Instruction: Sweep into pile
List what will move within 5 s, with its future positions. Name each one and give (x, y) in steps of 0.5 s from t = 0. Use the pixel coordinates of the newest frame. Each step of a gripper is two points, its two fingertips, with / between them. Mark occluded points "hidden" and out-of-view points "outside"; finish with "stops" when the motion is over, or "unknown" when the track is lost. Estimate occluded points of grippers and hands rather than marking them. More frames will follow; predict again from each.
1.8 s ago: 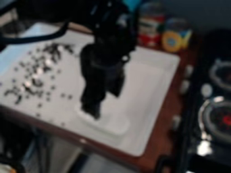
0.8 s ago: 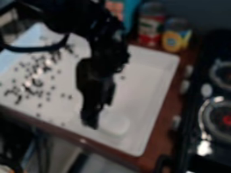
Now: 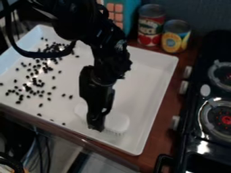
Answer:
white scrub brush: (102, 120) (86, 115) (62, 109) (43, 104) (36, 97) (37, 84) (47, 70) (57, 58) (62, 48) (59, 41) (57, 33)
white tray: (86, 85) (86, 85) (86, 85) (86, 85) (86, 85) (86, 81) (86, 79) (86, 78) stops
black beans: (41, 72) (41, 72) (41, 72) (41, 72) (42, 70) (47, 63) (53, 56) (58, 51) (61, 48) stops
black robot gripper: (96, 130)/(106, 111) (78, 125)/(89, 105) (54, 118)/(66, 98) (35, 113)/(47, 94) (29, 107)/(41, 88) (32, 92)/(42, 75) (42, 78)/(51, 62) (53, 66)/(62, 51) (58, 55)/(67, 41) (56, 49)/(64, 33) (53, 42)/(61, 25)

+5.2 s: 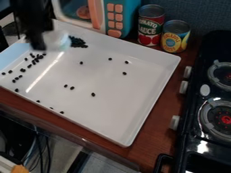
white scrub brush: (45, 41) (27, 55) (10, 70) (4, 75) (7, 75) (11, 72) (19, 66) (26, 60) (35, 52) (49, 47) (61, 42)
black beans: (62, 46) (62, 46) (62, 46) (62, 46) (62, 46) (62, 46) (62, 45) (63, 45) (64, 44) (65, 43) (65, 42)
black robot gripper: (39, 50)/(48, 33) (23, 64)/(32, 47) (6, 77)/(16, 62) (0, 82)/(11, 68) (0, 81)/(13, 67) (3, 78)/(17, 64) (12, 73)/(25, 58) (20, 66)/(32, 52) (30, 59)/(41, 45) (44, 53)/(55, 40) (56, 48)/(66, 35)

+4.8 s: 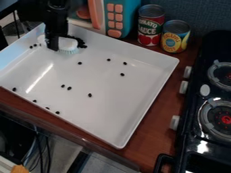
white scrub brush: (58, 44) (64, 37) (61, 22) (66, 46) (75, 89) (78, 95) (78, 83) (76, 69) (72, 55) (65, 51) (58, 54)
black robot gripper: (53, 50)/(63, 37) (59, 43)/(69, 30) (56, 30)/(65, 14) (63, 55)/(70, 38) (73, 99)/(80, 81) (76, 105)/(83, 87) (76, 92)/(82, 75) (75, 77)/(81, 61) (72, 61)/(77, 47) (65, 59)/(70, 44) (57, 62)/(62, 47)

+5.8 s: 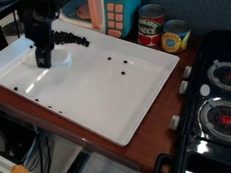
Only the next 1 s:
white scrub brush: (47, 59) (42, 64) (42, 51)
black robot gripper: (44, 68)/(48, 52) (38, 72)/(44, 57) (39, 58)/(44, 44)

